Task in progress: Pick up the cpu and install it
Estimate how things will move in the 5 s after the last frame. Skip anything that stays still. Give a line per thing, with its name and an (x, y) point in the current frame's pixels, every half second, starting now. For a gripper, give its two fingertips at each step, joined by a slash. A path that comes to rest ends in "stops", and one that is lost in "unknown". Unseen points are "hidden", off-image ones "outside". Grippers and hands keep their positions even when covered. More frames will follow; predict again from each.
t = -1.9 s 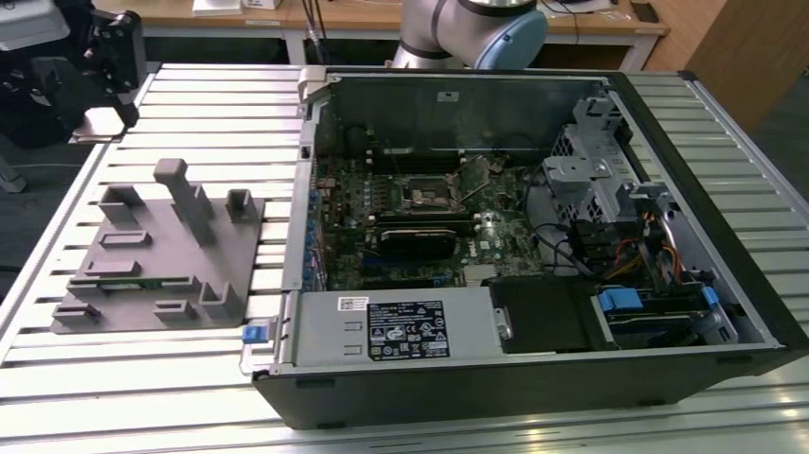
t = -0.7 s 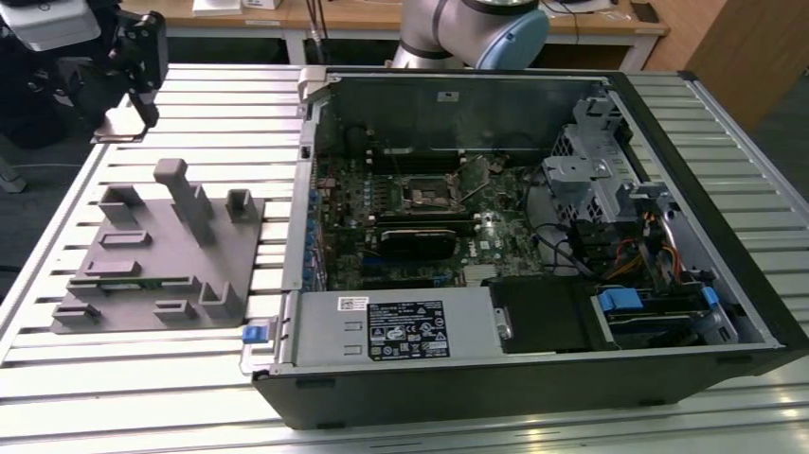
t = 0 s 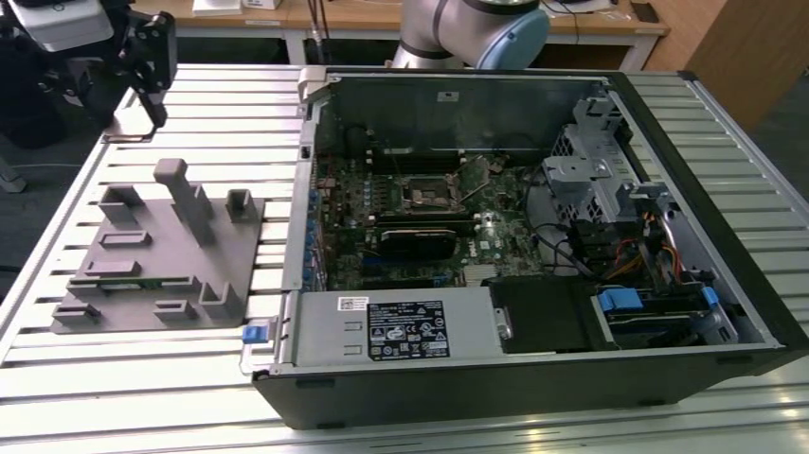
silver square CPU: (130, 125) (137, 125) (142, 125) (147, 125) (152, 125) (157, 125) (162, 125) (165, 125) (169, 125) (177, 125) (188, 125)
gripper: (168, 135)/(122, 137) (173, 135)/(127, 137) (177, 135)/(132, 137) (183, 135)/(137, 137) (189, 135)/(144, 137) (193, 135)/(148, 137) (198, 135)/(153, 137) (201, 136)/(156, 137) (205, 136)/(160, 137) (209, 136)/(164, 137) (221, 136)/(176, 138)

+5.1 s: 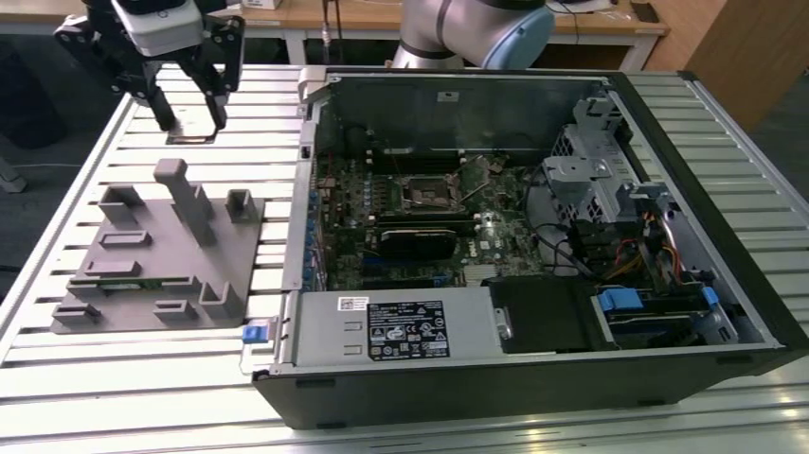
silver square CPU: (191, 125) (203, 125) (215, 125) (227, 125) (239, 125) (248, 125) (256, 124) (264, 124) (271, 124) (279, 123) (287, 122)
gripper: (224, 136)/(180, 138) (241, 136)/(198, 137) (252, 135)/(209, 137) (262, 135)/(219, 136) (271, 135)/(228, 136) (278, 134)/(235, 136) (285, 134)/(242, 135) (292, 134)/(250, 135) (300, 133)/(258, 135) (307, 133)/(266, 134) (314, 132)/(273, 134)

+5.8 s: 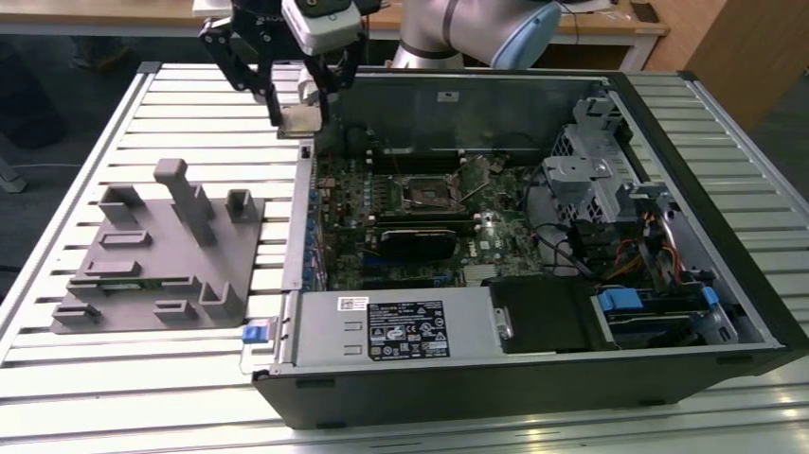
silver square CPU: (300, 121) (308, 120) (317, 118) (326, 117) (333, 116) (338, 115) (343, 113) (354, 112) (366, 111) (376, 109) (386, 108)
gripper: (325, 131)/(284, 132) (331, 128)/(291, 129) (340, 126)/(300, 127) (348, 125)/(308, 126) (355, 124)/(315, 125) (358, 123)/(319, 125) (364, 121)/(325, 122) (375, 119)/(336, 120) (386, 118)/(348, 119) (397, 117)/(359, 118) (406, 115)/(368, 116)

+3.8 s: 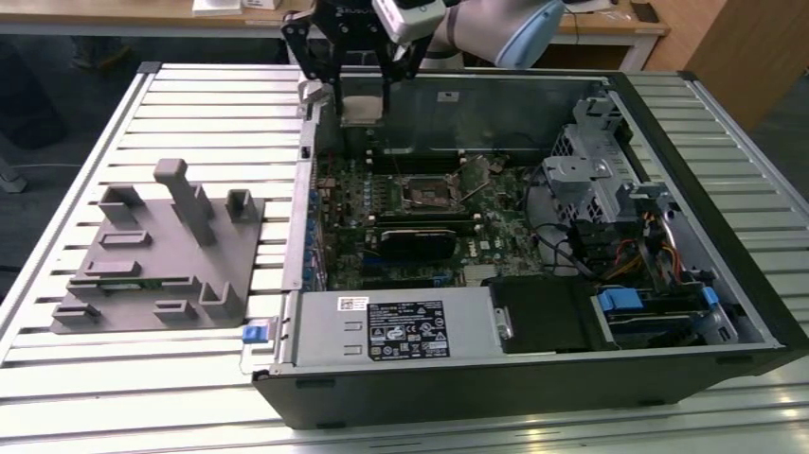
silver square CPU: (362, 111) (372, 110) (382, 109) (393, 108) (399, 107) (402, 107) stops
gripper: (382, 118)/(344, 119) (393, 117)/(355, 118) (402, 116)/(365, 117) (411, 115)/(373, 116) (420, 114)/(382, 115) (425, 114)/(388, 115) (427, 114)/(389, 115) stops

